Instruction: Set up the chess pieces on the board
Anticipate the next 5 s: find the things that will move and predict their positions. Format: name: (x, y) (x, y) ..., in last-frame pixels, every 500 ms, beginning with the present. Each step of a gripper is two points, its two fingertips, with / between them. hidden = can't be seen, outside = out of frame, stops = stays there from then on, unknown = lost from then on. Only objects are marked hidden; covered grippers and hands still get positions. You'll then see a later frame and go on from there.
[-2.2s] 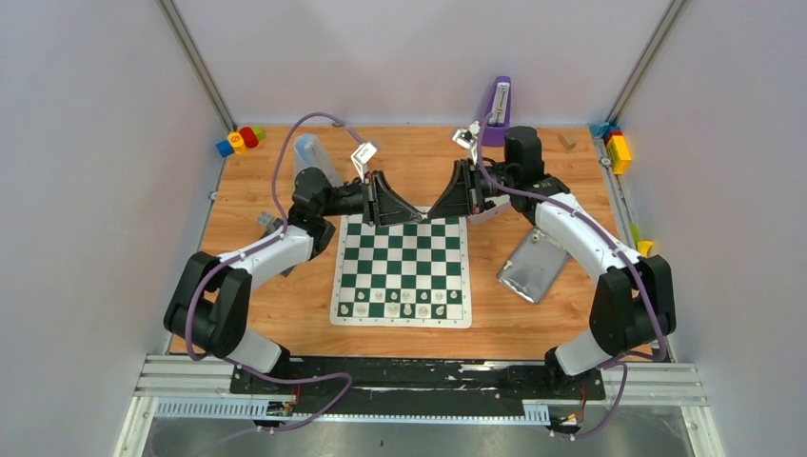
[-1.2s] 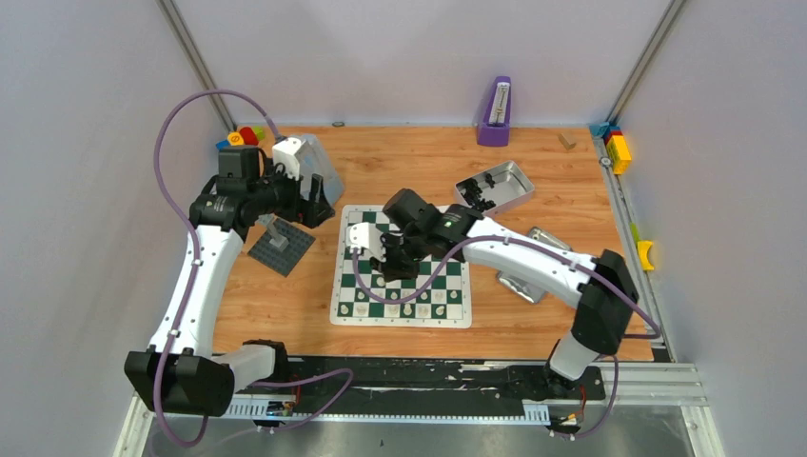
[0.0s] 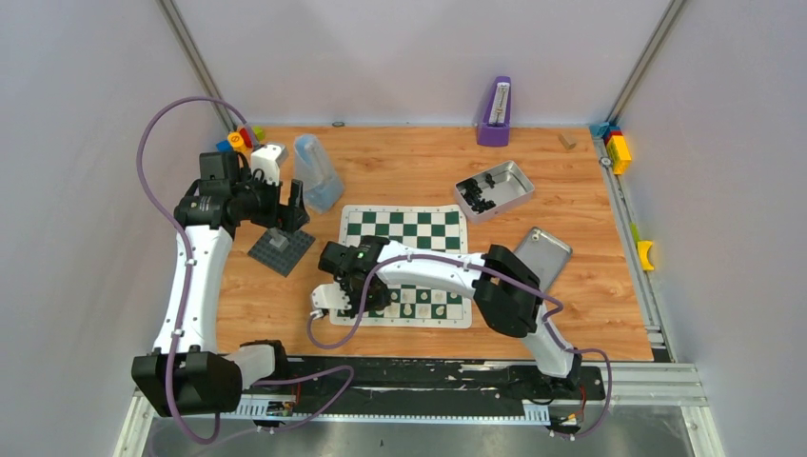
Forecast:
robot's left gripper: (275, 209)/(308, 218) (276, 209)/(308, 218) (276, 209)/(308, 218) (276, 208)/(308, 218) (289, 205)/(317, 216) (300, 208)/(326, 221) (299, 210)/(326, 224) stops
robot's right gripper: (382, 307)/(381, 304) (381, 307)/(380, 304) (378, 307)/(377, 304) (379, 312)/(376, 299) (402, 264)/(404, 246) (512, 231)/(526, 224) (530, 228)/(543, 228) (536, 232)/(547, 233) stops

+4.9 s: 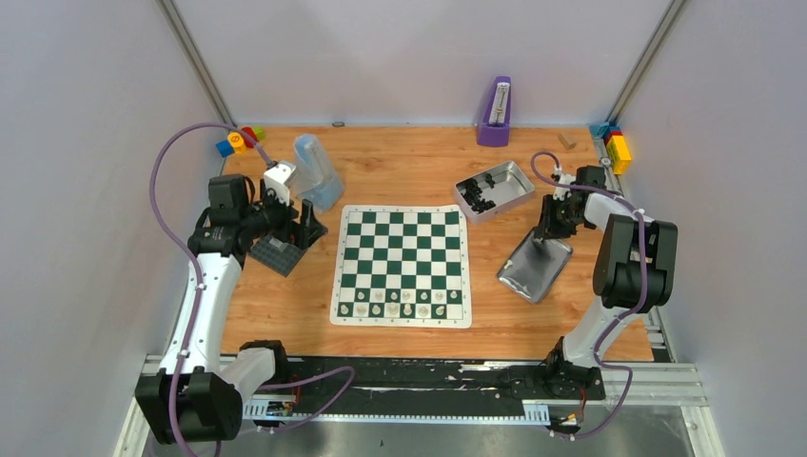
white chess pawn: (535, 239) (533, 231) (450, 231) (409, 232) (406, 230) (405, 230) (405, 230) (405, 230) (405, 230) (423, 243) hidden
robot's left gripper: (301, 214)/(327, 229) (312, 212)/(336, 229) (371, 207)/(380, 226) (400, 214)/(404, 217) (401, 227)/(405, 224) (403, 224)/(405, 223) (406, 225)/(407, 223) (406, 225)/(407, 224) (406, 225)/(406, 225) (409, 228)/(409, 228) (460, 274)/(460, 274)
robot's right gripper: (537, 235)/(542, 236) (533, 227)/(538, 226) (451, 230)/(453, 225) (412, 234)/(413, 229) (408, 232)/(409, 226) (406, 233)/(407, 228) (405, 235)/(406, 229) (406, 233)/(407, 227) (411, 237)/(414, 219) (476, 200)/(487, 187) (506, 210)/(519, 204)

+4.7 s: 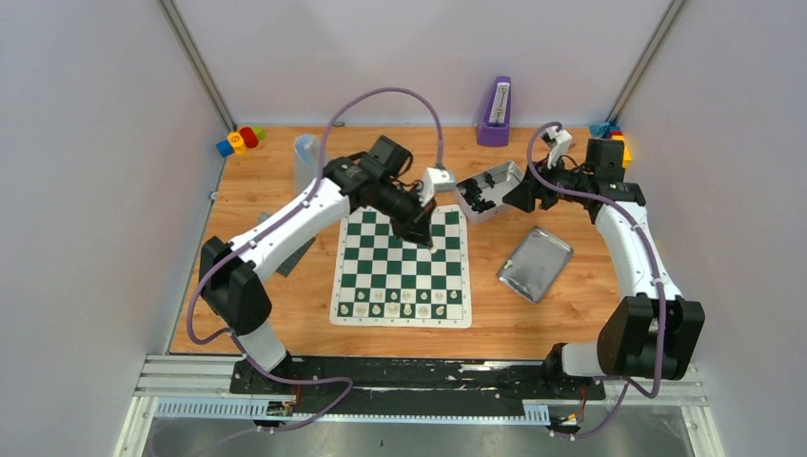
white chess pawn: (431, 249) hidden hidden hidden hidden hidden hidden hidden (439, 295) stops
robot's left gripper: (432, 245)/(432, 245) (464, 295)/(464, 295) (462, 304)/(462, 304) (459, 307)/(459, 307) (458, 310)/(458, 310) (458, 309)/(458, 313) (457, 300)/(456, 319) (454, 269)/(452, 298) (429, 251)/(429, 281) stops
robot's right gripper: (503, 198)/(516, 191) (509, 210)/(522, 203) (510, 210)/(524, 203) (510, 210)/(524, 203) (510, 210)/(524, 202) (510, 211)/(523, 203) (514, 224)/(528, 217) (512, 258)/(524, 252) (508, 267)/(517, 262) (509, 263)/(515, 259) (506, 261)/(508, 259)

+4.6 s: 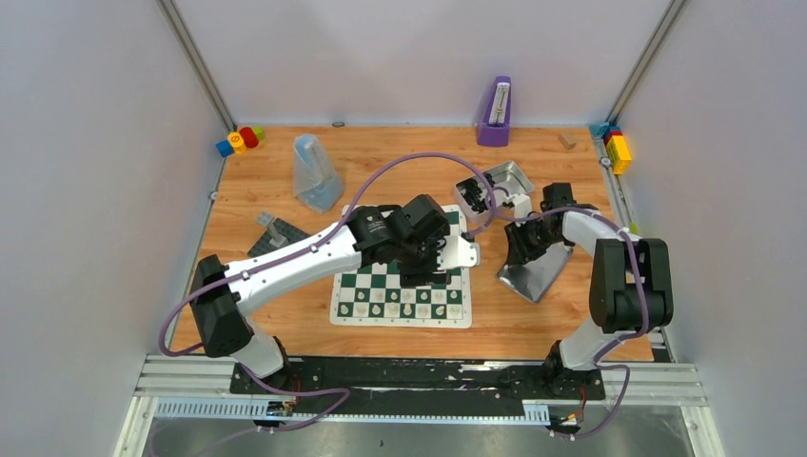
white chess pawn: (508, 265) (506, 258) (503, 252) (493, 236) (480, 227) stops
robot's left gripper: (424, 250)/(425, 280) (422, 250)/(423, 279) (414, 236)/(420, 263) (439, 221)/(454, 239) (462, 204)/(478, 215) (473, 213)/(485, 221) (471, 222)/(482, 230) (471, 225)/(481, 232) (474, 228)/(481, 232) stops
robot's right gripper: (508, 262)/(513, 258) (507, 260)/(508, 258) (509, 259)/(510, 258) (495, 229)/(496, 228) (481, 221)/(482, 221) stops

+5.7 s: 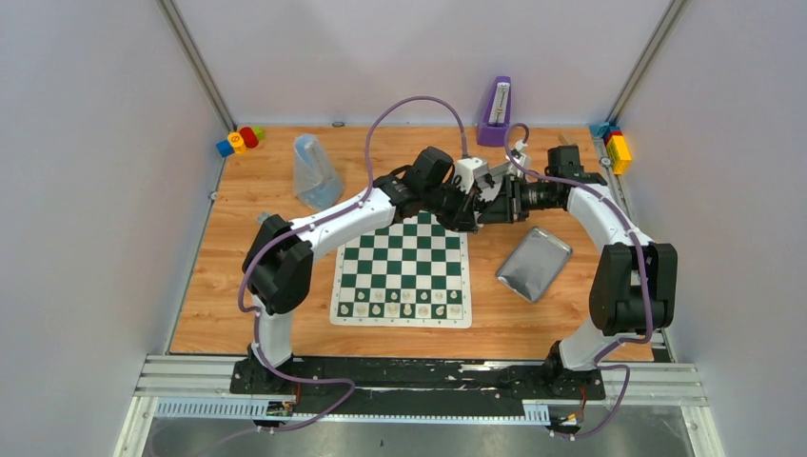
white chess pawn: (478, 226) hidden hidden hidden hidden hidden (345, 295) stops
robot's left gripper: (478, 230)/(478, 230) (462, 233)/(462, 233) (378, 279)/(378, 279) (345, 295)/(345, 295) (337, 299)/(337, 299) (339, 299)/(339, 299) (340, 297)/(340, 297) (341, 295)/(341, 295) (341, 293)/(341, 296) (340, 289)/(342, 299) (334, 240)/(343, 258)
robot's right gripper: (478, 220)/(481, 220) (495, 206)/(499, 207) (506, 216)/(510, 216) (507, 225)/(512, 223) (507, 226)/(512, 224) (507, 226)/(512, 224) (507, 226)/(512, 224) (507, 227)/(512, 225) (507, 228)/(512, 226) (507, 228)/(512, 226) (510, 226)/(519, 223)

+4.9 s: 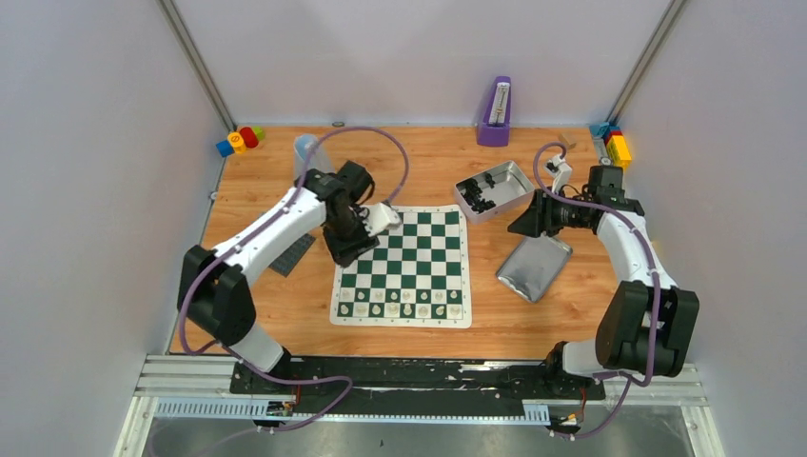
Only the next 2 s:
robot's left gripper: (341, 251)/(347, 266) (286, 202)/(316, 223) (254, 197)/(293, 210) (232, 218)/(276, 224) (252, 224)/(292, 234)
robot's right gripper: (509, 227)/(516, 225) (514, 216)/(540, 206) (528, 214)/(560, 205) (527, 228)/(561, 222) (533, 231)/(571, 221)

